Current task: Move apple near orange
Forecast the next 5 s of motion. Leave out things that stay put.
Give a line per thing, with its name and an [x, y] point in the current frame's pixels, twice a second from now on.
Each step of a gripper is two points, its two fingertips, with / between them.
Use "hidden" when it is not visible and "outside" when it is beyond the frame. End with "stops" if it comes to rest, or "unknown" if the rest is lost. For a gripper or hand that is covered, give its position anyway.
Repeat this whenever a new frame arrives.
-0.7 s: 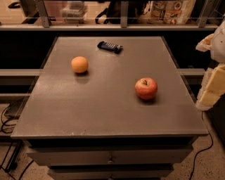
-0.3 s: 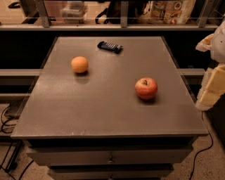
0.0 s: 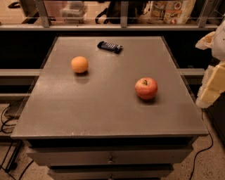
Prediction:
red apple: [146, 88] [146, 88] [146, 88] [146, 88] [146, 88] [139, 78] [137, 73] [126, 72] [115, 70] [98, 69] [94, 67]
robot gripper: [201, 105]/[197, 46] [182, 106]/[178, 54] [166, 107]/[161, 62] [151, 107]/[147, 70] [141, 102]/[138, 80] [135, 91]/[131, 70] [133, 85]/[129, 65] [122, 83]/[119, 63] [111, 80]/[109, 61] [95, 78]/[92, 60] [91, 77]/[89, 59]

